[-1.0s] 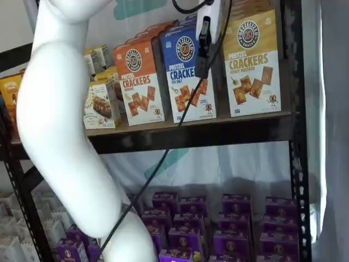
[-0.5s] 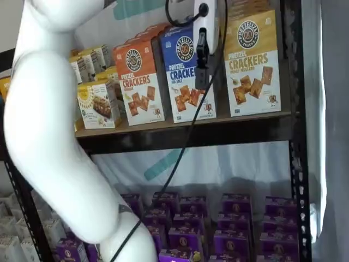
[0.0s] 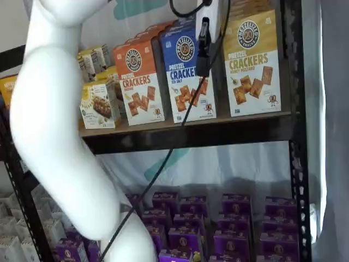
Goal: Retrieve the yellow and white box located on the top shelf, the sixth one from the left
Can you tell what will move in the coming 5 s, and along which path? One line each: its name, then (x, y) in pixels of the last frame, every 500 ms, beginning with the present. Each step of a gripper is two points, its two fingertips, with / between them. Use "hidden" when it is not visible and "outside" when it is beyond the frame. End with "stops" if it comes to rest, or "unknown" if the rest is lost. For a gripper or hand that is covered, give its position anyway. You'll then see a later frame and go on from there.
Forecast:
gripper: (203, 73)/(209, 56) (202, 51)/(210, 29) (207, 39)/(217, 11) (220, 36)/(227, 6) (226, 35)/(232, 6) (229, 38)/(233, 11) (232, 42)/(235, 18) (237, 42)/(238, 21) (238, 44)/(240, 26) (238, 43)/(239, 27) (237, 40)/(239, 27)

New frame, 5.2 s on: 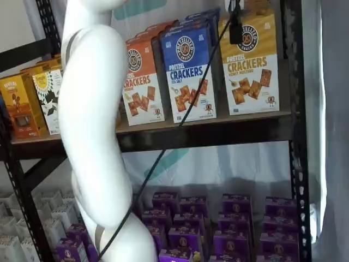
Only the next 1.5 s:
yellow and white cracker box: (250, 65) (247, 62) (237, 74) (217, 94)
gripper: (236, 39)/(238, 25) (233, 37)/(234, 23) (222, 45)/(225, 31) (200, 64)/(205, 51)

